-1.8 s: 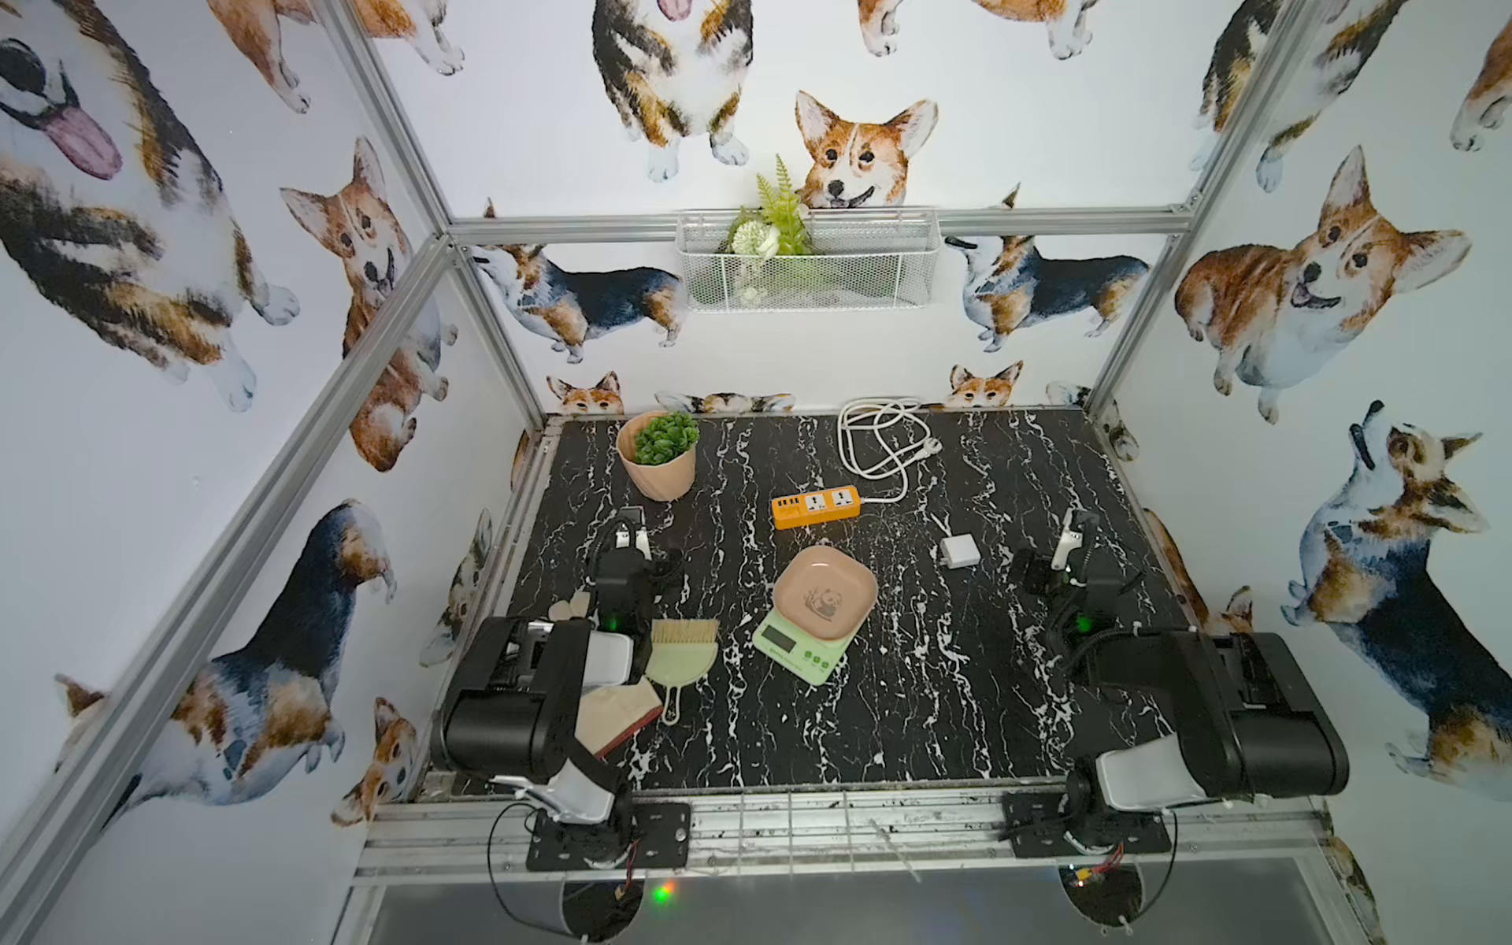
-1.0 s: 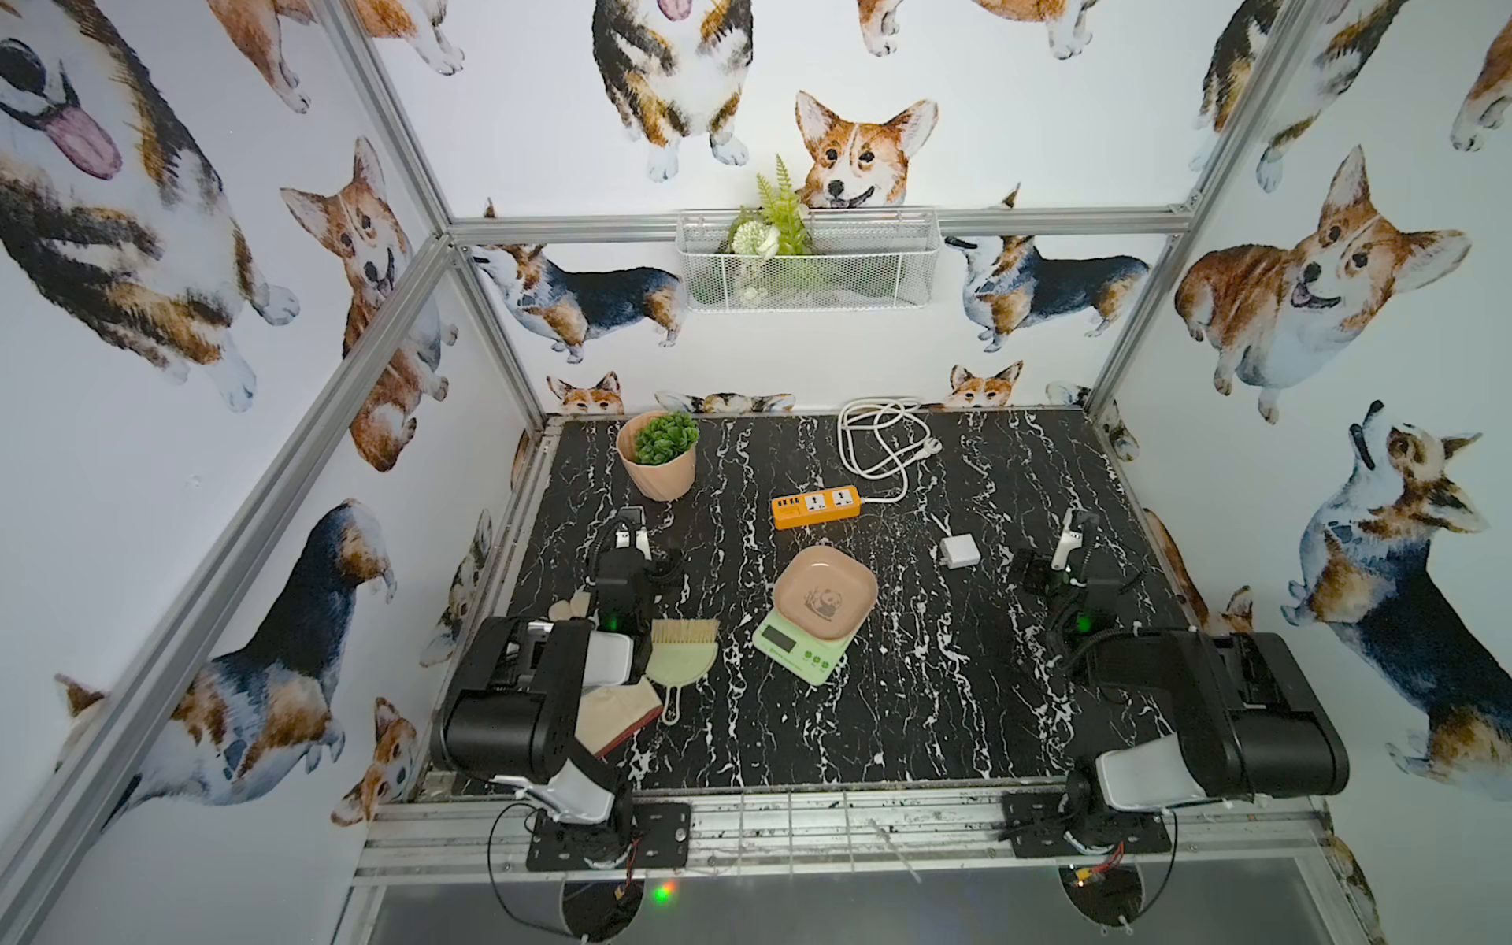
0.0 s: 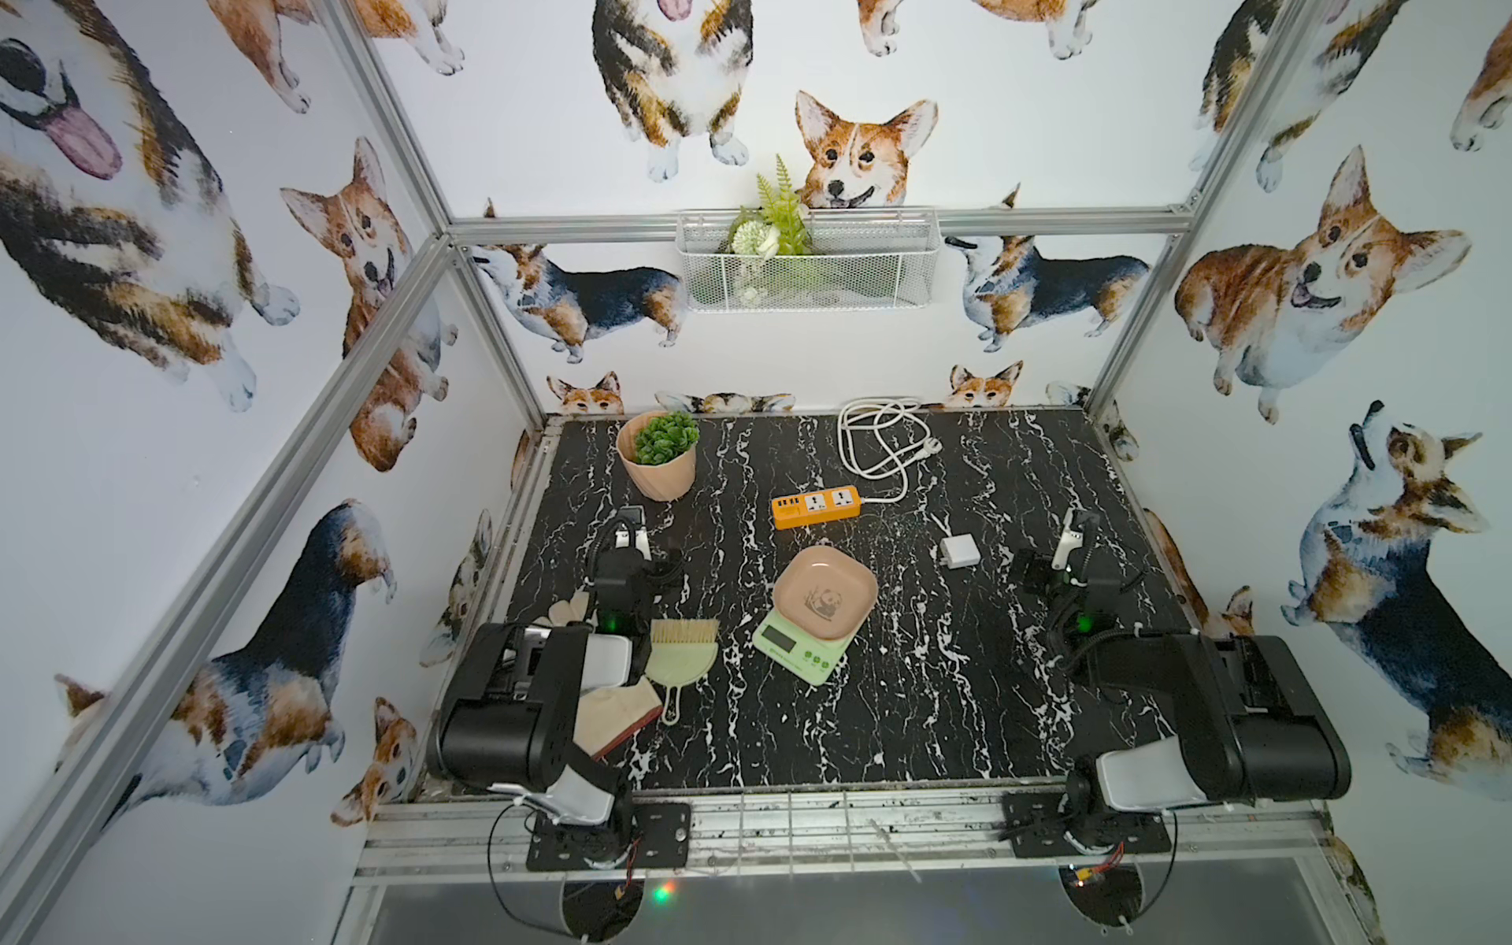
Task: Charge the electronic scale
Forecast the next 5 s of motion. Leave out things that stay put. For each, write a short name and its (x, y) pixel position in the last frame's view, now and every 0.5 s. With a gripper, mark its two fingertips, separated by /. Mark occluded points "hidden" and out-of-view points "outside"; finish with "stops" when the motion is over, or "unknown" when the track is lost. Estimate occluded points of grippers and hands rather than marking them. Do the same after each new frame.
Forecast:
thin black charging cable: (1039, 619) (1039, 619) (1039, 619) (1039, 619) (1037, 613) (1031, 604) (1015, 590) (1005, 579) (1000, 572) (985, 558) (969, 546)
left gripper: (671, 555)/(680, 565) (736, 509)/(749, 519) (835, 509)/(846, 522) (893, 525)/(899, 543) (908, 533)/(911, 553) (918, 538)/(918, 560) (937, 535)/(932, 556) (954, 532)/(944, 554) (961, 530)/(950, 548) (942, 517)/(933, 532) (927, 513)/(921, 523)
right gripper: (1016, 565)/(1028, 553) (1073, 559)/(1086, 539) (1098, 602)/(1107, 578) (1098, 625)/(1105, 610) (1083, 607)/(1091, 597) (1063, 579)/(1070, 570) (1030, 553)/(1035, 545) (1013, 536)/(1018, 529) (1007, 527)/(1012, 520) (997, 511)/(1001, 503) (978, 498)/(980, 491)

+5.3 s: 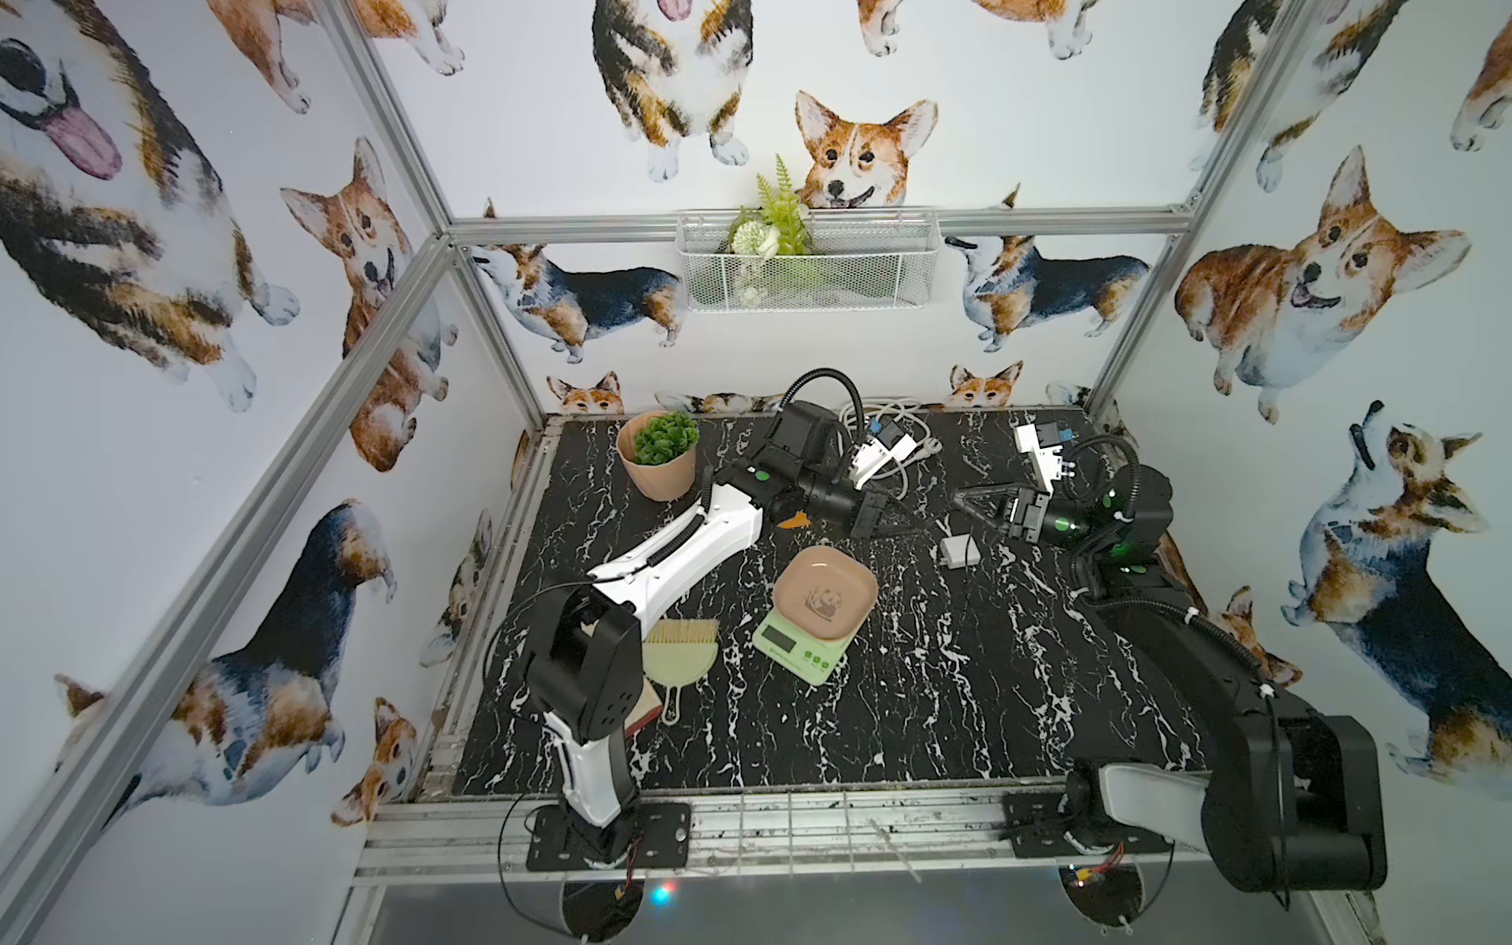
thin black charging cable: (959, 541) (956, 542) (954, 543) (954, 543) (974, 541) (1016, 541) stops
left gripper: (924, 522)/(919, 529) (931, 521)/(926, 528) (936, 520)/(931, 527) (938, 520)/(933, 527) (948, 519)/(932, 542) (980, 536)/(954, 562) (978, 547)/(952, 577) stops
right gripper: (954, 498)/(957, 491) (945, 513)/(946, 506) (940, 520)/(940, 513) (940, 520)/(940, 513) (977, 512)/(978, 505) (1047, 506)/(1049, 498) (1049, 512)/(1051, 505) stops

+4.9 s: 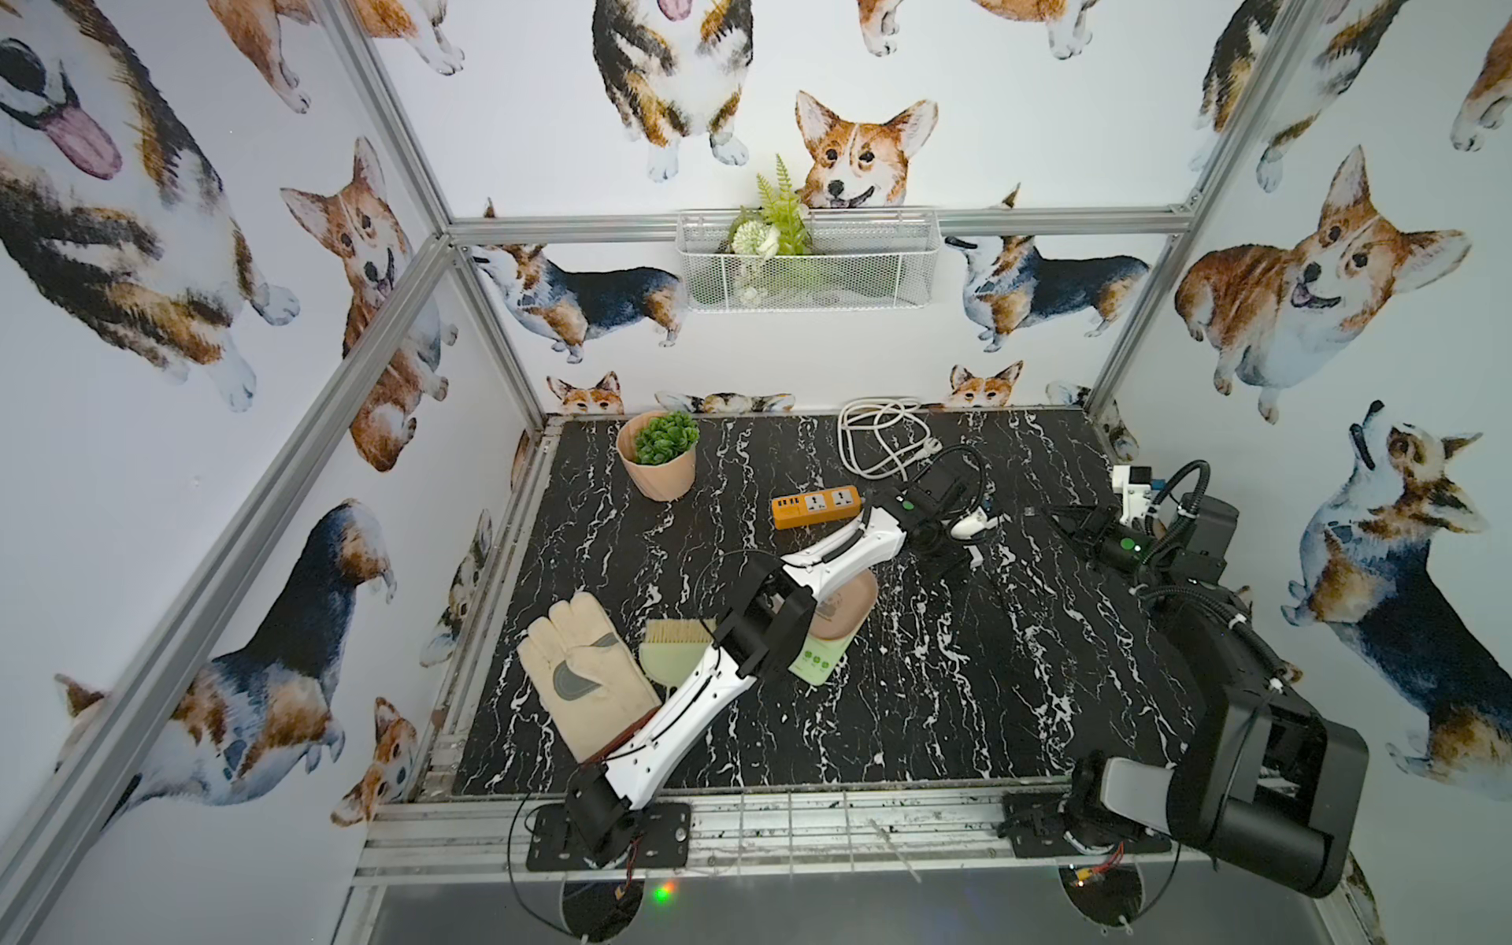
white charger adapter: (964, 550) (947, 536) (903, 522) stops
thin black charging cable: (1021, 546) (1004, 546) (973, 539) (967, 539) stops
left gripper: (976, 560)/(959, 579) (954, 534)/(938, 555) (907, 524)/(895, 543) stops
right gripper: (1047, 517)/(1049, 510) (1016, 517)/(1018, 510) (961, 501)/(964, 494) (951, 505)/(954, 498) (940, 503)/(942, 496) (934, 501)/(936, 494) (931, 501)/(934, 494) (931, 501)/(933, 494) (929, 507)/(931, 500) (929, 512)/(931, 505) (925, 520)/(927, 504)

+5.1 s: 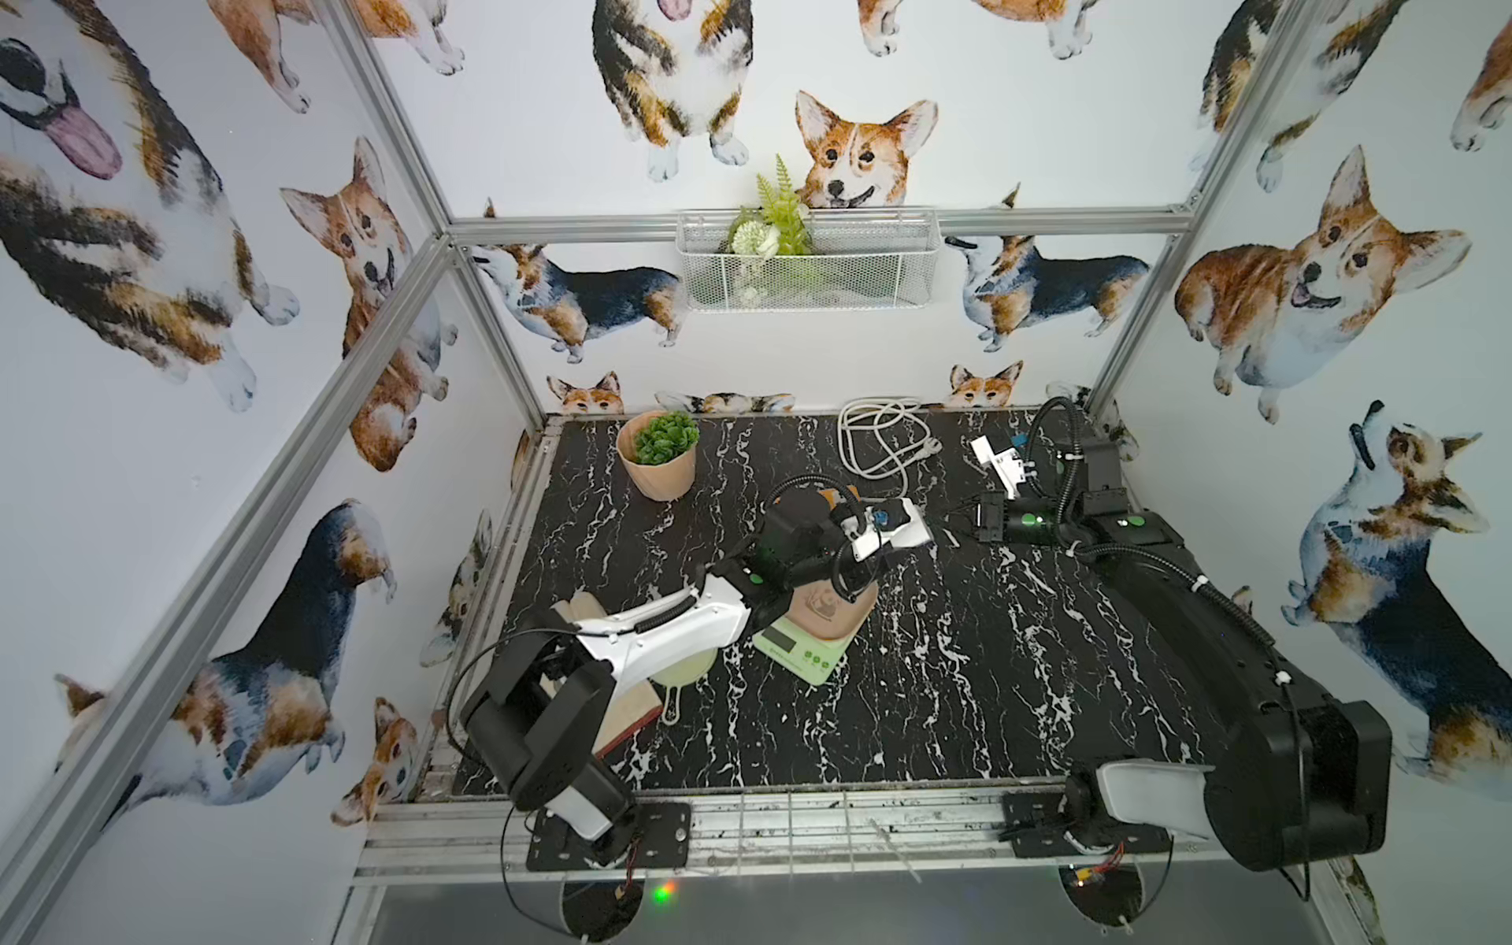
white charger adapter: (910, 527) (907, 523) (907, 518) (908, 517) (909, 509) (912, 493) (921, 492) (922, 492) (918, 485) (909, 489) (903, 491)
orange power strip: (815, 506) (815, 506) (815, 506) (815, 506) (815, 506) (815, 506) (815, 506) (829, 506) (859, 506) (883, 509) (893, 510)
left gripper: (910, 532)/(903, 550) (907, 528)/(900, 547) (907, 523)/(900, 542) (906, 520)/(901, 544) (887, 515)/(887, 548) (822, 492)/(826, 520) (789, 476)/(786, 498) (808, 486)/(797, 507) (840, 488)/(827, 510) (826, 479)/(822, 500) (816, 478)/(816, 500)
right gripper: (924, 522)/(926, 503) (921, 524)/(923, 499) (917, 520)/(920, 503) (916, 518)/(917, 503) (914, 510)/(915, 498) (917, 495)/(921, 484) (922, 495)/(927, 482) (921, 495)/(927, 481) (916, 487)/(923, 475) (905, 490)/(915, 482) (898, 491)/(911, 484)

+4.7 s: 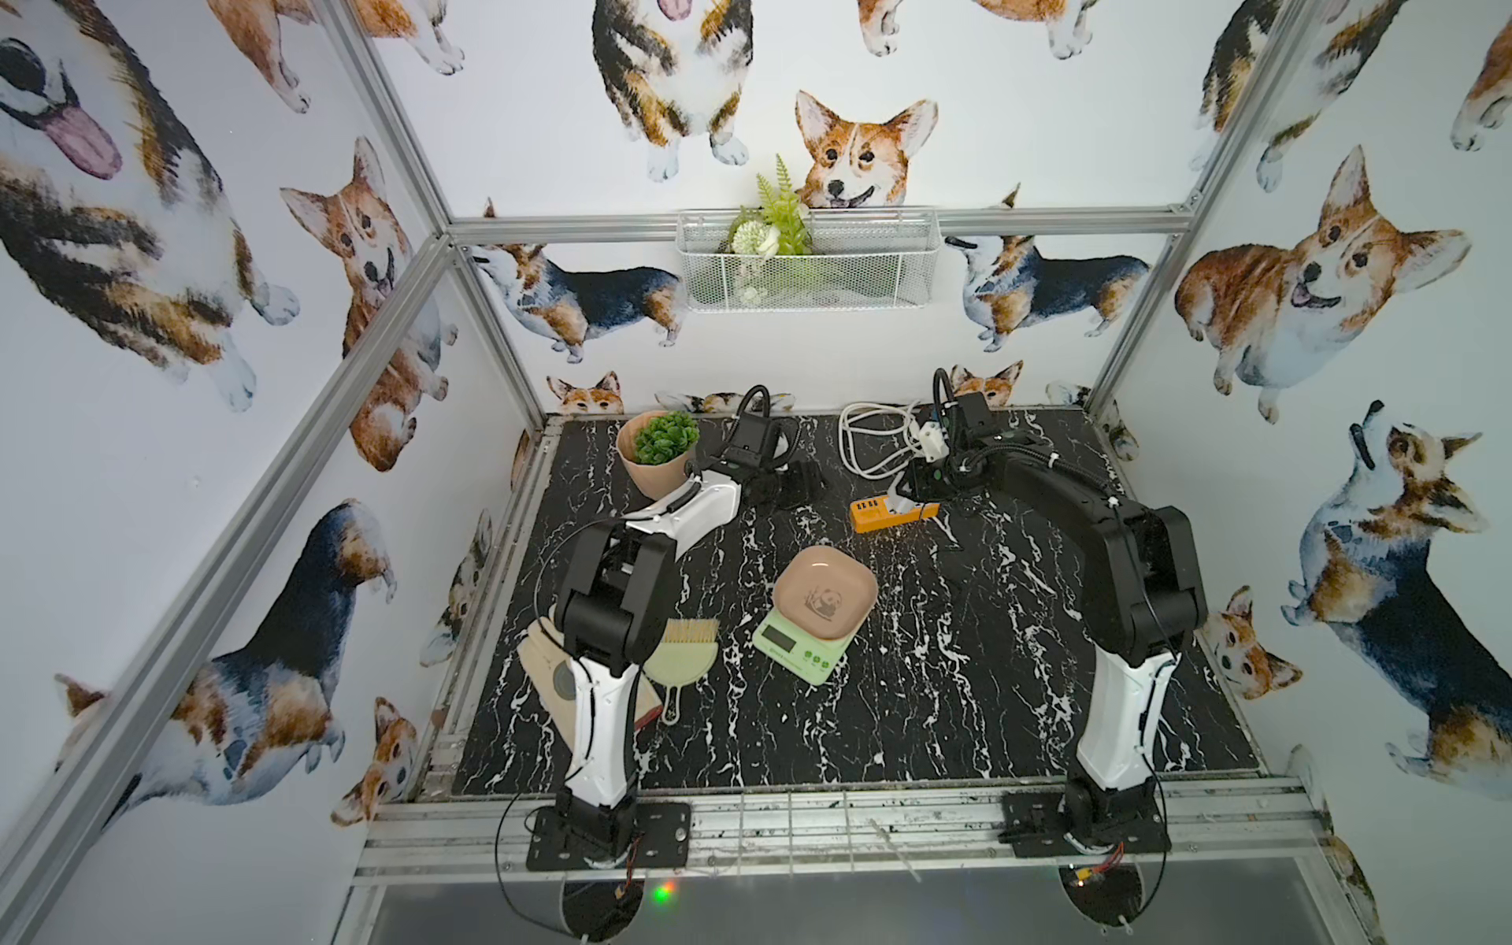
left gripper: (820, 475)/(820, 496) (813, 480)/(813, 503) (807, 486)/(807, 509) (806, 487)/(806, 510) (806, 487)/(806, 510) (806, 487)/(806, 510) (805, 488)/(805, 511) (801, 493)/(801, 517) (798, 498)/(798, 522) (790, 503)/(790, 527) (783, 505)/(783, 529)

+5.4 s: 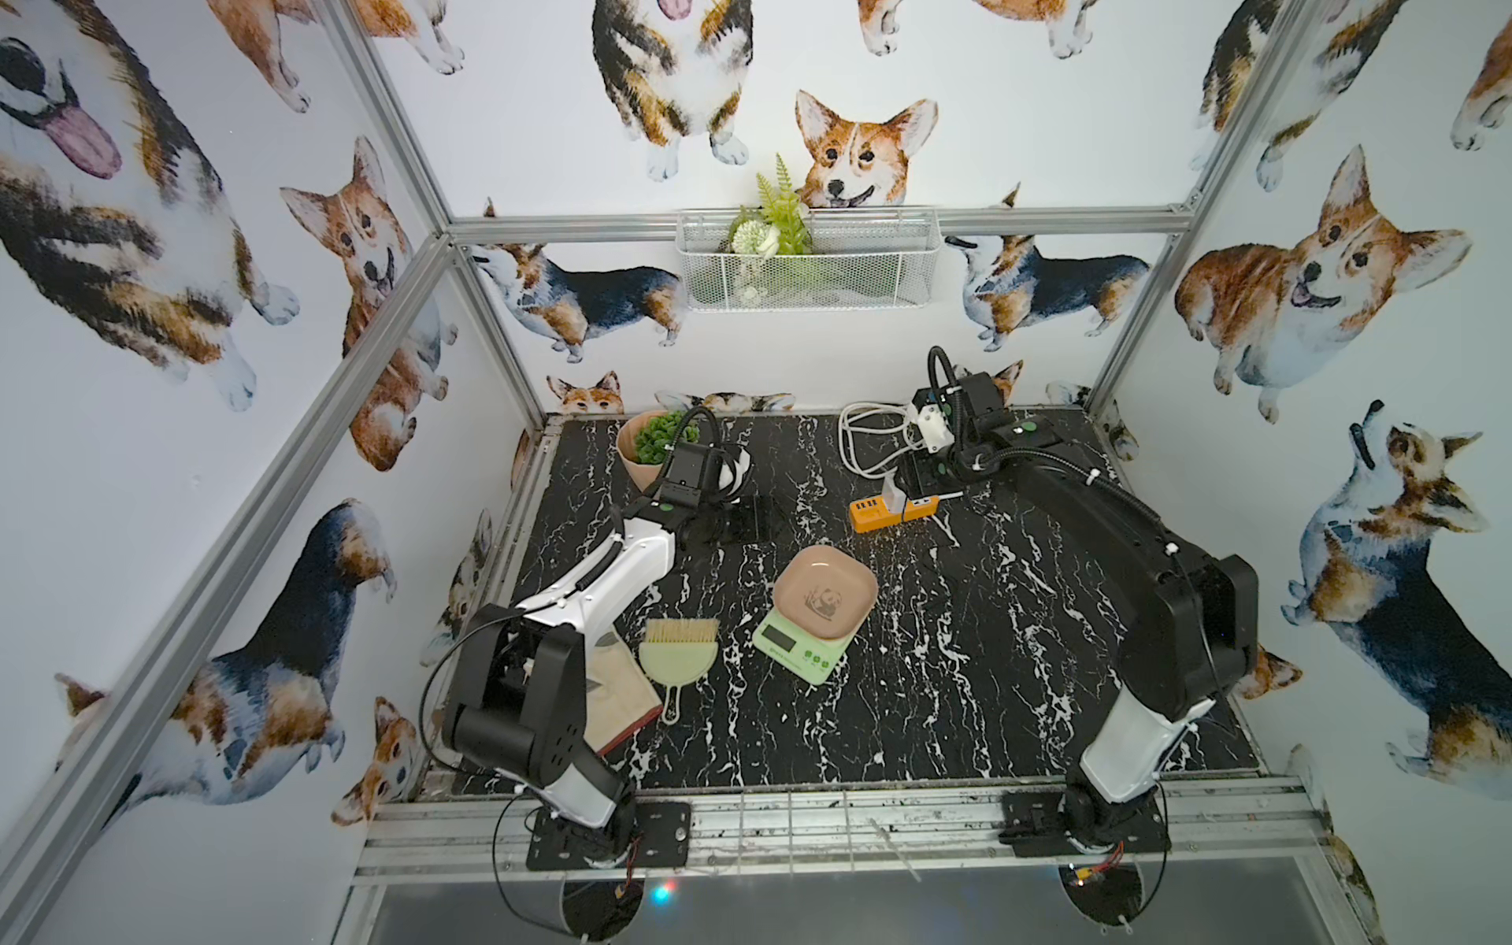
left gripper: (777, 506)/(777, 532) (801, 506)/(798, 532) (836, 510)/(824, 546) (839, 513)/(820, 550) (838, 518)/(818, 555) (854, 536)/(832, 570) (903, 582)/(876, 613) (924, 586)/(895, 619) stops
right gripper: (898, 489)/(914, 477) (947, 567)/(961, 548) (947, 579)/(959, 558) (938, 574)/(947, 558) (936, 574)/(943, 563) (936, 568)/(940, 561) (946, 547)/(951, 540) stops

